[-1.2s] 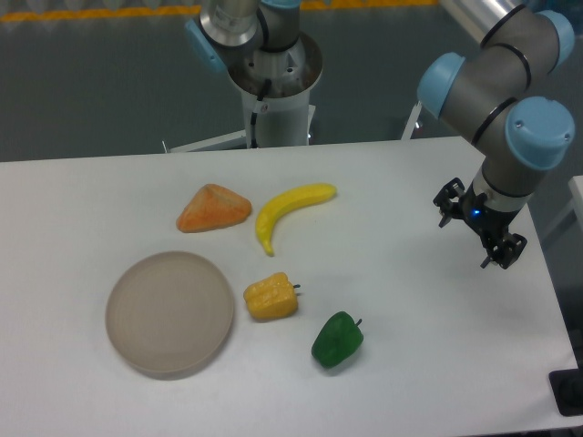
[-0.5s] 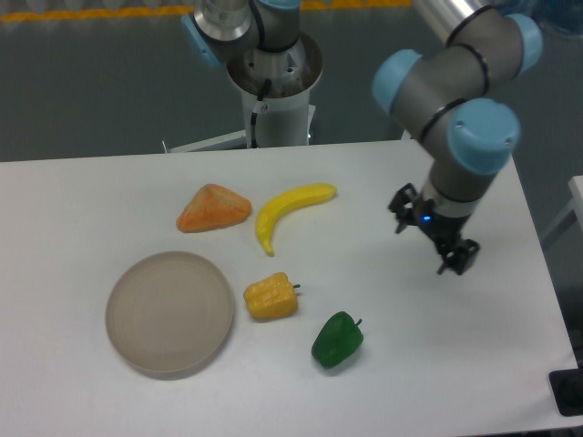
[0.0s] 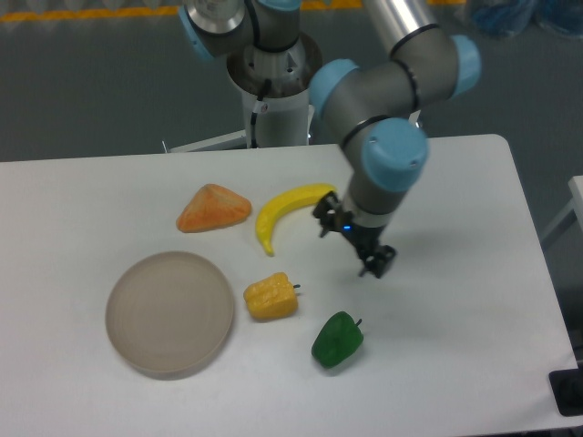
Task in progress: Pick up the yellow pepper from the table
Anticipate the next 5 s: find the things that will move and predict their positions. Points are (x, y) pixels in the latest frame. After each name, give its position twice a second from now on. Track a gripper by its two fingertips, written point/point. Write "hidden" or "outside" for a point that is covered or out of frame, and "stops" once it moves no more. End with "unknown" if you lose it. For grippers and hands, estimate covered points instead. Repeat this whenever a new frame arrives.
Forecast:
yellow pepper: (271, 297) (271, 297) (270, 297) (268, 297) (284, 287) (321, 266) (360, 246) (397, 233) (418, 237) (419, 241) (420, 245)
gripper: (374, 271)/(337, 235) (297, 285)/(266, 248) (287, 303)/(258, 266) (283, 310)/(255, 274) (271, 295)/(267, 289) (300, 275)/(296, 270) (367, 242)/(362, 238) (400, 230)/(396, 226) (424, 241)/(419, 236) (423, 245)/(418, 240) (425, 247)/(420, 241)

